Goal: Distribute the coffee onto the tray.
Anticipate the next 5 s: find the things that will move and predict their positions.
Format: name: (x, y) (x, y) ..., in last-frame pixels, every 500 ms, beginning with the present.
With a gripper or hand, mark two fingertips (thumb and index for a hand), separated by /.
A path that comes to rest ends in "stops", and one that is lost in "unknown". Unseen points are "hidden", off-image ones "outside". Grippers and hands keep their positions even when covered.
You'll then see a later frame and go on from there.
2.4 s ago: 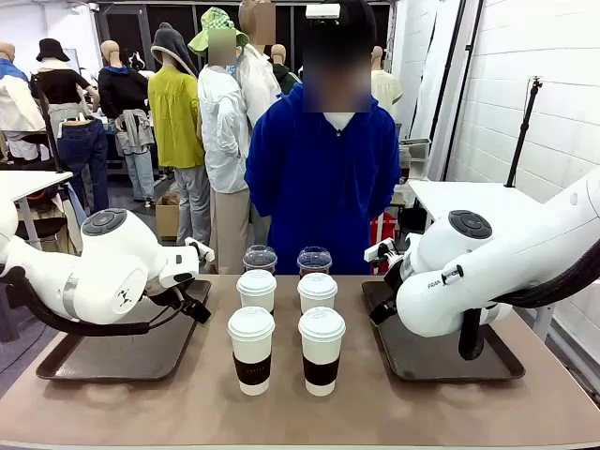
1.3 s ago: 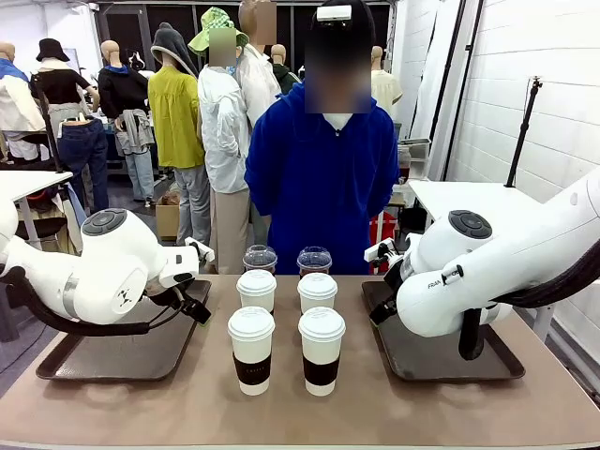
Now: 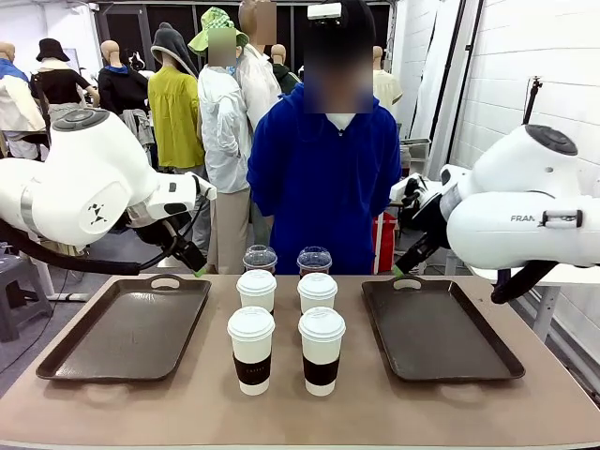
white paper coffee cup with dark sleeve: (251, 350) (251, 350) (251, 350) (251, 350) (251, 350) (251, 350) (251, 350) (251, 350) (251, 350) (242, 340) (204, 294)
hand on the left: outside outside outside outside outside outside outside outside (278, 309)/(237, 331) (265, 304)/(232, 325) (221, 262)/(189, 266)
robot's left gripper: (205, 276)/(178, 256) (203, 274)/(176, 255) (197, 268)/(175, 248) (198, 269)/(184, 247) (202, 264)/(190, 242) stops
robot's right gripper: (420, 251)/(395, 270) (417, 246)/(391, 264) (415, 240)/(392, 257) (414, 226)/(399, 245) (405, 234)/(395, 255) (406, 235)/(395, 255) (406, 235)/(396, 255) (407, 235)/(396, 255) (406, 235)/(396, 255) (406, 235)/(396, 255) (409, 231)/(399, 251)

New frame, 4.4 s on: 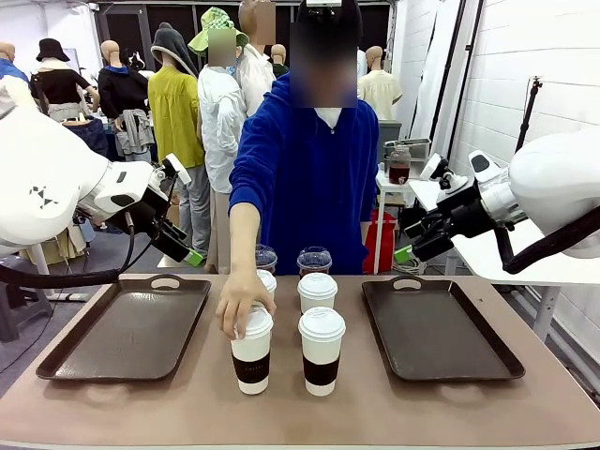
white paper coffee cup with dark sleeve: (250, 349) (211, 303) (174, 260) (117, 277) (95, 312) (90, 315) stops
hand on the left: (274, 313)/(241, 337) (228, 269)/(195, 273) (192, 234)/(164, 239) (134, 250)/(97, 252) (116, 282)/(76, 284) (134, 278)/(94, 282) (257, 257)/(247, 264) (255, 269)/(245, 278) (253, 280)/(244, 291) (254, 280)/(245, 291) (232, 271)/(224, 276)
hand on the right: (357, 273)/(360, 285) (358, 276)/(361, 288) (359, 278)/(362, 291) (359, 276)/(361, 288) (357, 271)/(359, 283) (359, 272)/(361, 284) (366, 276)/(368, 288) stops
robot's right gripper: (406, 235)/(396, 255) (408, 234)/(398, 254) (415, 221)/(410, 239) (408, 228)/(411, 245) (401, 242)/(406, 257) (400, 240)/(406, 256) (396, 241)/(400, 256) (380, 255)/(385, 271) (363, 260)/(368, 275) (355, 268)/(360, 283) (350, 273)/(356, 288)

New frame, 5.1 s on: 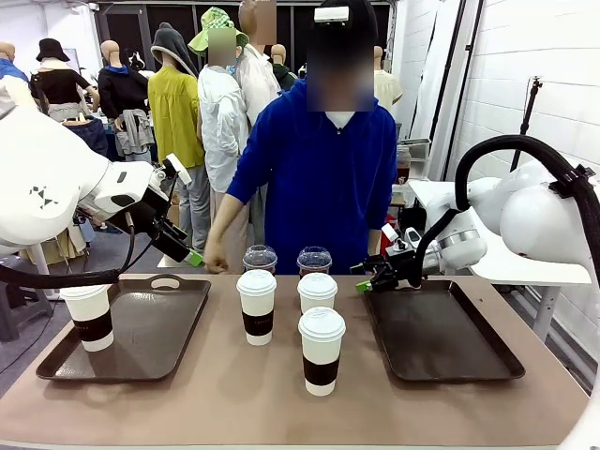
white paper coffee cup with dark sleeve: (317, 309) (317, 309) (317, 309) (317, 309) (304, 284) (282, 242) (260, 201) (211, 217) (165, 235) (133, 261) (108, 284)
clear plastic iced coffee cup: (314, 278) (314, 278) (314, 278) (314, 278) (314, 278) (314, 278) (314, 278) (314, 278) (318, 275) (337, 262) (357, 255)
hand on the left: (226, 268)/(219, 272) (180, 252)/(165, 256) (273, 269)/(258, 281) (318, 282)/(304, 295) (316, 256)/(302, 270) (289, 207)/(276, 221) (262, 157)/(249, 172) (221, 179)/(205, 188) (182, 202)/(161, 206) (149, 230)/(123, 233) (123, 254)/(93, 257)
hand on the right: (367, 280)/(369, 292) (362, 278)/(365, 291) (356, 275)/(358, 287) stops
robot's right gripper: (351, 273)/(356, 288) (349, 273)/(354, 288) (337, 277)/(341, 291) (328, 275)/(333, 289) (324, 277)/(329, 291) (318, 277)/(323, 291) (311, 277)/(317, 291) (306, 278)/(311, 290) (306, 279)/(310, 289) (314, 264)/(320, 274) (343, 254)/(352, 263)

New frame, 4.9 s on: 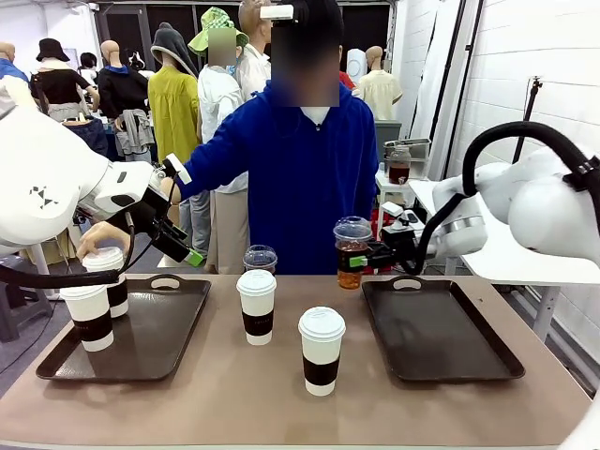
clear plastic iced coffee cup: (352, 252) (377, 267) (393, 276) (393, 278) (397, 281) (415, 291) (421, 306) (423, 314) (423, 318) stops
hand on the left: (123, 253)/(93, 255) (124, 260)/(94, 265) (253, 241)/(245, 247) (263, 268)/(257, 280) (262, 274)/(254, 286) (263, 274)/(257, 286) (260, 274)/(253, 286) (263, 263)/(252, 275) (271, 244)/(254, 257) (278, 226)/(256, 238) (337, 286)/(311, 314)
hand on the right: (355, 273)/(358, 285) (355, 273)/(358, 285) (360, 276)/(363, 288) (369, 279)/(372, 292) (370, 279)/(373, 292) (368, 278)/(371, 291) (366, 279)/(369, 291) (364, 278)/(367, 291) (361, 277)/(364, 289) (358, 276)/(361, 288) outside
robot's right gripper: (338, 253)/(346, 262) (363, 267)/(373, 277) (381, 277)/(390, 288) (380, 279)/(390, 290) (385, 282)/(394, 293) (401, 291)/(412, 304) (409, 305)/(421, 320) (409, 317)/(420, 334) (409, 320)/(420, 337) (410, 319)/(424, 339) (414, 318)/(427, 338)

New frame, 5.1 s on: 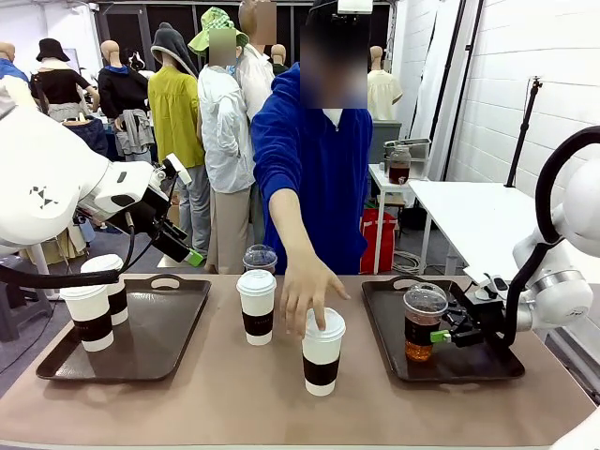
white paper coffee cup with dark sleeve: (322, 350) (321, 341) (306, 249) (255, 173) (182, 215) (127, 256) (126, 270) stops
hand on the left: (349, 298)/(322, 329) (340, 302)/(318, 333) (321, 204)/(302, 222) (267, 138)/(245, 148) (195, 182)/(171, 186) (142, 228)/(109, 230) (140, 250)/(104, 249) (266, 251)/(257, 263) (263, 273)/(255, 285) stops
hand on the right: outside outside (356, 272)/(359, 284) (363, 277)/(366, 289) stops
robot's right gripper: (417, 318)/(429, 338) (437, 314)/(448, 333) (450, 314)/(460, 332) (449, 314)/(460, 333) (449, 302)/(459, 320) (434, 275)/(440, 292) (408, 275)/(413, 290) (391, 276)/(397, 290) (394, 276)/(399, 290) (392, 276)/(398, 289) (369, 269)/(375, 283)

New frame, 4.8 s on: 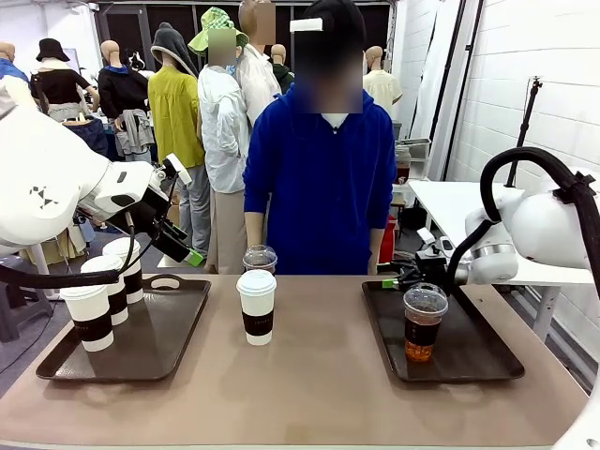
white paper coffee cup with dark sleeve: (257, 307) (257, 307) (257, 307) (257, 307) (257, 307) (257, 307) (257, 307) (256, 277) (255, 228) (240, 216) (218, 230)
hand on the left: (261, 274)/(253, 286) (258, 275)/(250, 288) (255, 277)/(247, 289) (252, 279)/(243, 291) (251, 279)/(242, 291) (254, 270)/(245, 282) (253, 264)/(244, 275) (246, 237)/(235, 244) (237, 193)/(225, 195) (227, 186)/(211, 185) (217, 203)/(195, 200)
hand on the right: (367, 278)/(370, 291) (363, 275)/(366, 287) (358, 269)/(361, 281) (374, 250)/(381, 258) (346, 210)/(355, 220) (276, 236)/(276, 260) (255, 265)/(255, 295) (255, 237)/(254, 261) (259, 187)/(254, 201) (284, 186)/(279, 196) (324, 217)/(323, 228)
robot's right gripper: (379, 271)/(385, 285) (358, 272)/(363, 285) (346, 277)/(351, 290) (330, 280)/(334, 293) (311, 286)/(314, 300) (293, 282)/(295, 296) (290, 276)/(289, 289) (311, 268)/(311, 280) (331, 267)/(333, 279) stops

